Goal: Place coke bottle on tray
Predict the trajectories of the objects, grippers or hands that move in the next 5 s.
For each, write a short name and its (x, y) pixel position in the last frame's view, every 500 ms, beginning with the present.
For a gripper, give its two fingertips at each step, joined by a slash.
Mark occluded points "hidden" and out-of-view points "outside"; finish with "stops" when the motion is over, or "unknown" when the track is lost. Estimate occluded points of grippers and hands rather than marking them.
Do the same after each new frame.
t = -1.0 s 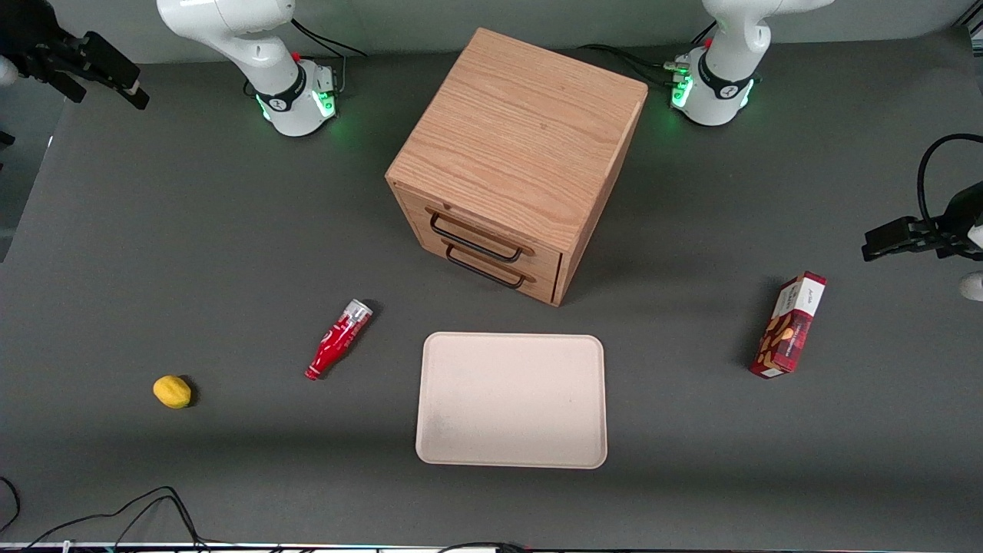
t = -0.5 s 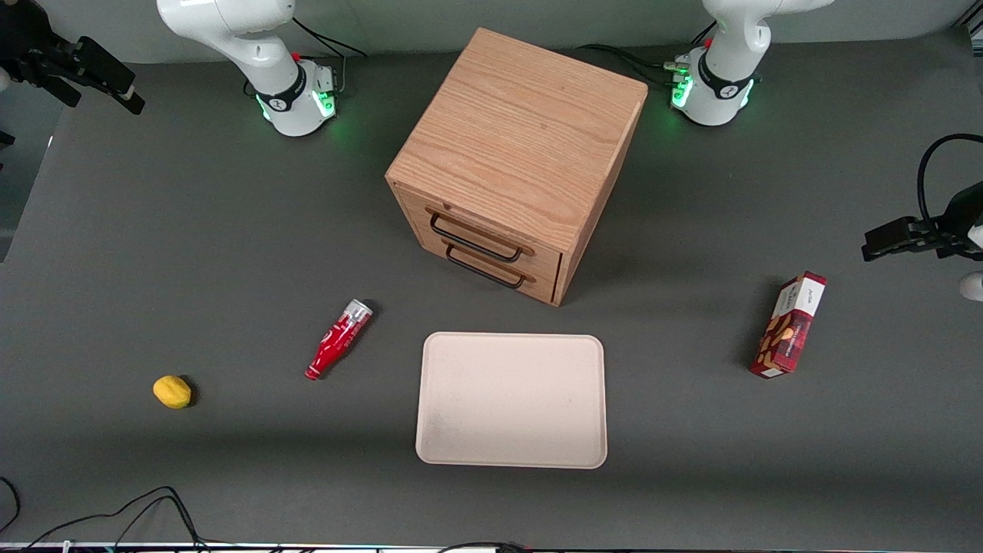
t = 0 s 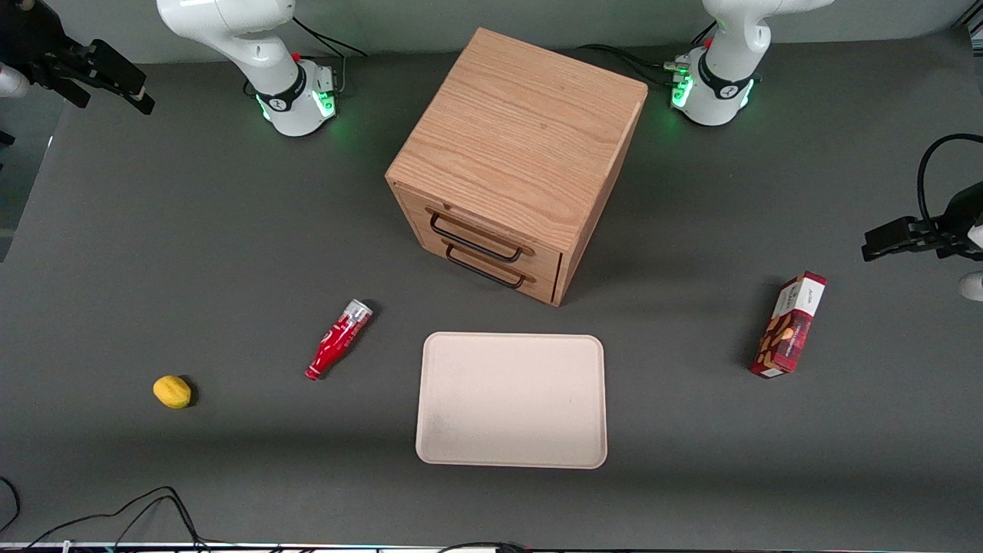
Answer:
red coke bottle: (339, 338) (339, 338) (339, 338) (339, 338) (339, 338) (339, 338) (339, 338) (339, 341) (327, 338) (304, 315) (338, 299)
gripper: (92, 105)/(151, 111) (112, 113)/(170, 119) (236, 177)/(280, 203) (302, 279)/(335, 308) (318, 308)/(347, 336) (326, 320)/(353, 347) (327, 326)/(353, 352) (338, 336)/(352, 351) (333, 335)/(345, 346) (302, 314)/(317, 321) (347, 298)/(366, 301)

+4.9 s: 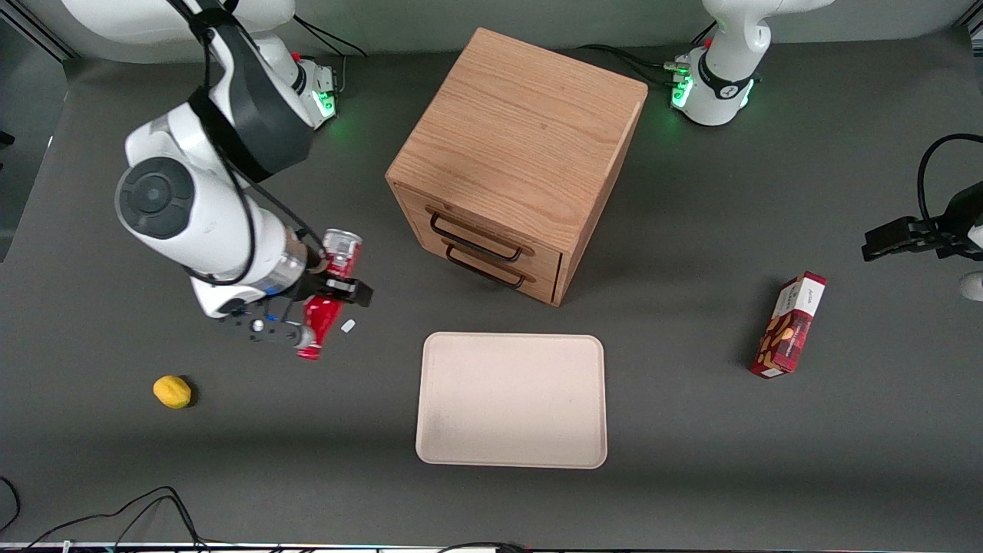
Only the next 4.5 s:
red coke bottle: (327, 292) (407, 339) (433, 370) (435, 386) (441, 389) (448, 389) stops
gripper: (333, 296)/(352, 300) (426, 341)/(443, 341) (438, 374)/(453, 374) (436, 389)/(451, 389) (433, 390)/(456, 390) (425, 391)/(463, 391) (424, 398)/(464, 397) (356, 353)/(410, 350) (176, 228)/(240, 234) (113, 153)/(167, 160)

